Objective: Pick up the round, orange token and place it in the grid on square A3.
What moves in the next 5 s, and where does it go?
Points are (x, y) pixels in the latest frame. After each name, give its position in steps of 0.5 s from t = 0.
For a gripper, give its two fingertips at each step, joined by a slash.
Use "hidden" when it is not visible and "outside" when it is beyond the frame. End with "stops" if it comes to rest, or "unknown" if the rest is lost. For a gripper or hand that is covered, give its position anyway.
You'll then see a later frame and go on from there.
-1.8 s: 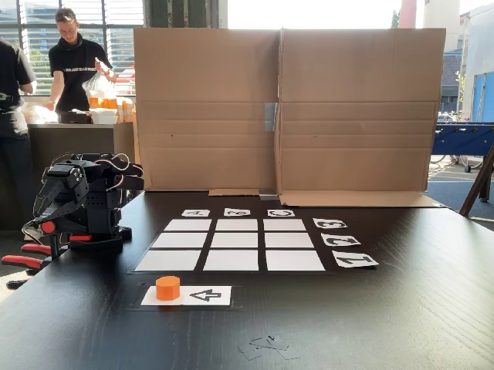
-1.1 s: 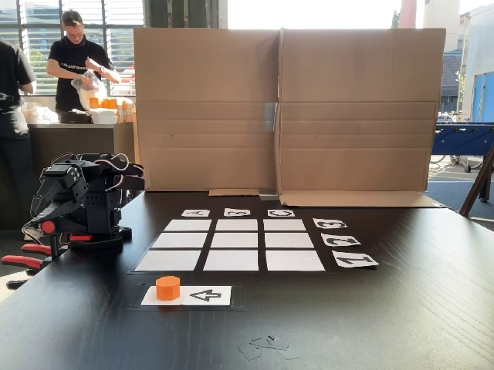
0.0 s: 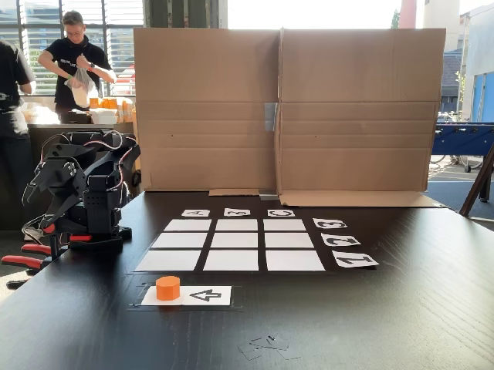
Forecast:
round orange token: (168, 288) (168, 288) (168, 288) (168, 288) (168, 288) (168, 288) (168, 288) (168, 288) (167, 278) (165, 253) (166, 229)
black robot gripper: (41, 225)/(24, 204) (53, 204)/(32, 184) (75, 205)/(75, 194) (98, 223)/(108, 215) (121, 241)/(140, 236) (140, 259)/(169, 257) (146, 273)/(181, 273) (152, 281)/(191, 280) (153, 277)/(190, 276) (153, 256)/(182, 252) (155, 235)/(177, 229)

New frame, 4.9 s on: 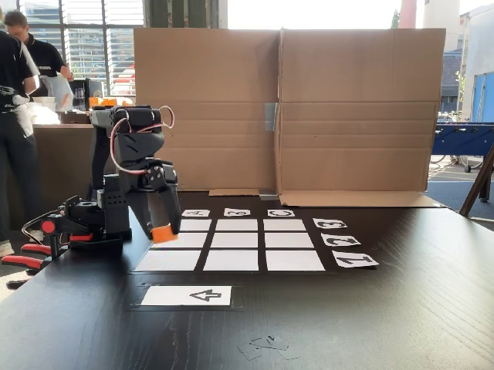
round orange token: (164, 234) (175, 212) (186, 190) (194, 175) (191, 193) (190, 211) (189, 216) (188, 220) stops
black robot gripper: (152, 239)/(175, 234) (166, 217)/(184, 210) (179, 195)/(193, 186) (189, 181)/(199, 171) (187, 197)/(195, 188) (187, 216)/(194, 207) (185, 221)/(195, 208) (184, 220)/(200, 203) (196, 182)/(218, 157) (197, 134)/(210, 94) (100, 123)/(110, 103)

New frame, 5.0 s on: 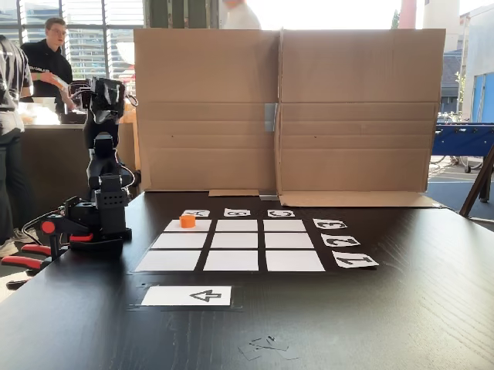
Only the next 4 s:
black robot gripper: (100, 123)/(110, 103) (75, 173)/(79, 160) (49, 222)/(48, 217) (43, 232)/(41, 228) stops

